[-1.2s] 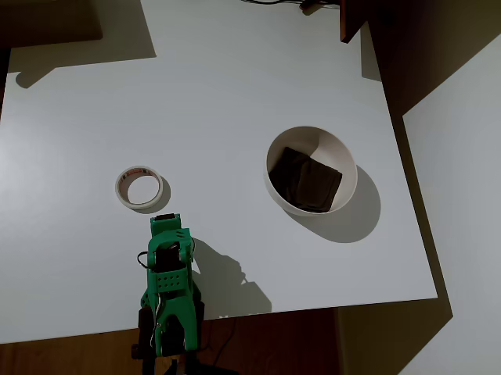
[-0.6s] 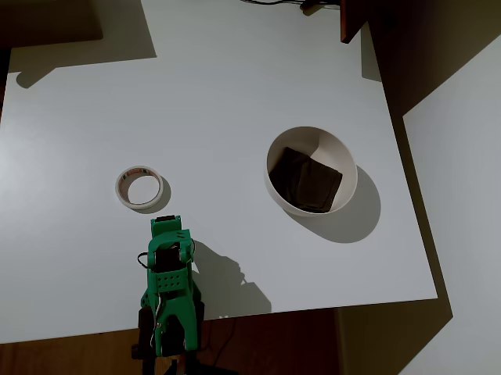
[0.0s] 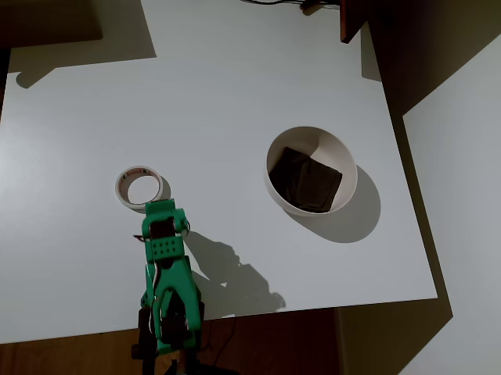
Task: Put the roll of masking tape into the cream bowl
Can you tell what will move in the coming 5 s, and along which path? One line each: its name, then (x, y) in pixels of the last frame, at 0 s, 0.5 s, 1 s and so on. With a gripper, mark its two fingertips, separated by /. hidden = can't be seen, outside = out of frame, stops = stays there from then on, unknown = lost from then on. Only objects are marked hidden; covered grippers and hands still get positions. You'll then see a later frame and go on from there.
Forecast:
roll of masking tape: (139, 187) (139, 187) (139, 187) (138, 190) (136, 192) (135, 176) (175, 164) (254, 164) (310, 170) (318, 174) (316, 177)
gripper: (164, 214)/(164, 214) (152, 206)/(150, 191) (149, 209)/(147, 193) (148, 213)/(147, 202) (143, 212)/(142, 210) (143, 198)/(142, 194) (180, 187)/(181, 184) (247, 183)/(249, 180) (302, 185)/(304, 183) (316, 188)/(318, 186) (317, 183)/(330, 174)

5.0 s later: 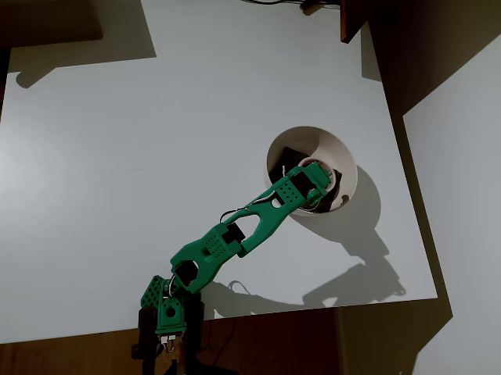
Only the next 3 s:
gripper: (317, 183)/(330, 174) (308, 178)/(308, 178) (272, 150)/(272, 150) (195, 160)/(195, 160) (170, 195)/(170, 195) (167, 214)/(167, 214) (169, 222)/(169, 222)

